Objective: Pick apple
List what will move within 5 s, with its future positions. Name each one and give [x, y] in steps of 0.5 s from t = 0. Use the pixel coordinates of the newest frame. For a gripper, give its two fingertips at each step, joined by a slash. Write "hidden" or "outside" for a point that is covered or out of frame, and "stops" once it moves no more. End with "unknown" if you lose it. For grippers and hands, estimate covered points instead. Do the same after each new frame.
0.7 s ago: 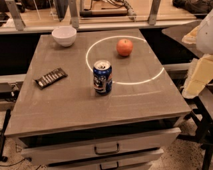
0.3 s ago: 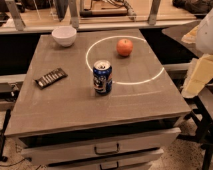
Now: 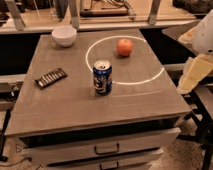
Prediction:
red apple: [124, 47] [124, 47] [124, 47] [124, 47] [124, 47] [124, 47] [123, 46] [123, 46] [121, 47] [120, 48] [122, 46]
robot gripper: [181, 91]/[179, 40] [167, 75]/[168, 33] [157, 67]/[162, 31] [150, 64]/[159, 30] [140, 57]/[152, 29] [130, 51]/[144, 28] [124, 49]/[138, 29] [118, 50]/[131, 31] [114, 50]/[124, 36] [113, 51]/[120, 40] [116, 49]/[122, 39]

